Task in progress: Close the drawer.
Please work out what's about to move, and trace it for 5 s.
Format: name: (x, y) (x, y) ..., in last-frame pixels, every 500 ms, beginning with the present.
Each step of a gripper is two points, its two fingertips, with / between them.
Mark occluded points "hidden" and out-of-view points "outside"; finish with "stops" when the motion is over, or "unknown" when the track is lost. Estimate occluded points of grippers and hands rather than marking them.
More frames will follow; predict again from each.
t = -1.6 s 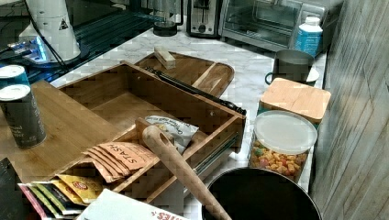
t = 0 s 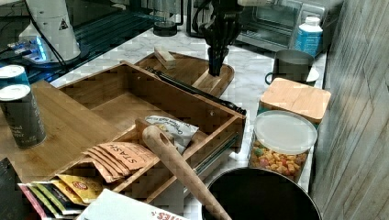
wooden drawer with black handle: (150, 114) (150, 114) (150, 114) (150, 114) (150, 114) (150, 114) (148, 116) (124, 131) (104, 142) (91, 150) (78, 158)
black robot gripper: (211, 75)/(216, 76) (212, 80)/(218, 81) (213, 85)/(219, 86) (214, 90)/(220, 91) (209, 91)/(214, 93) (202, 92)/(207, 94) (197, 93)/(202, 95) (177, 107)/(182, 109) (160, 118)/(166, 120) (149, 123)/(154, 125) (137, 128)/(143, 130)

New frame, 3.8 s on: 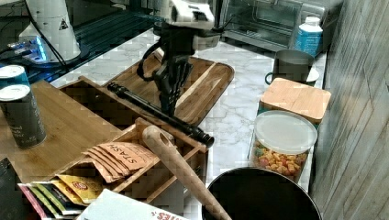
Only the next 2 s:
wooden drawer with black handle: (109, 139) (96, 147) (83, 155) (78, 158) (78, 158)
black robot gripper: (165, 115)/(170, 118) (153, 121)/(159, 123) (142, 126)/(147, 128) (137, 128)/(143, 130) (137, 128)/(143, 130)

